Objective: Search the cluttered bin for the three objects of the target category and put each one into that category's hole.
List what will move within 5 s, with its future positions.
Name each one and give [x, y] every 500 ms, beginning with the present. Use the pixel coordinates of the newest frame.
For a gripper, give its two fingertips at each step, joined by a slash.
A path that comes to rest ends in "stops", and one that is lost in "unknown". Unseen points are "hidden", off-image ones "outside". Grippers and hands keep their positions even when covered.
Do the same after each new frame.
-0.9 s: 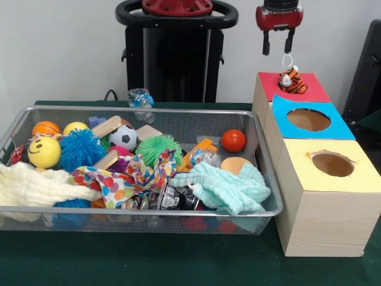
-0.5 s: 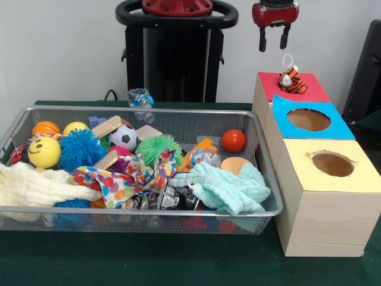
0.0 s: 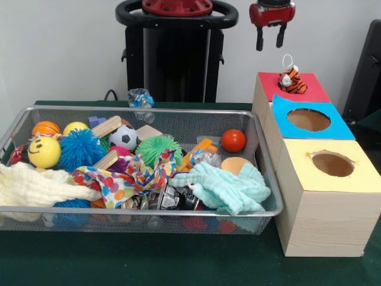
gripper: [274, 46]/[260, 49] [272, 47]/[258, 50] [274, 48]/[260, 52] [279, 49]/[265, 53] [283, 49]/[269, 53] [284, 54]/[271, 59] [287, 62]/[273, 68] [287, 66]/[274, 72] [290, 68]/[277, 74] [290, 69]/[277, 75] [302, 62]/[289, 67]

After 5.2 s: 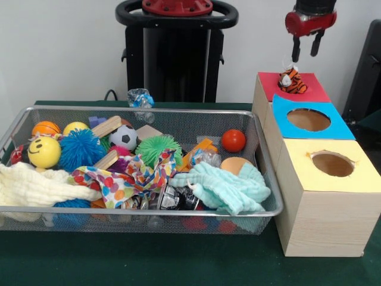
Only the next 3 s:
gripper: [308, 56]/[295, 61] [321, 34]/[306, 37] [322, 32]/[306, 35] [323, 32]/[307, 36] [326, 39]/[310, 44] [335, 54]/[319, 59] [344, 62]/[327, 68]

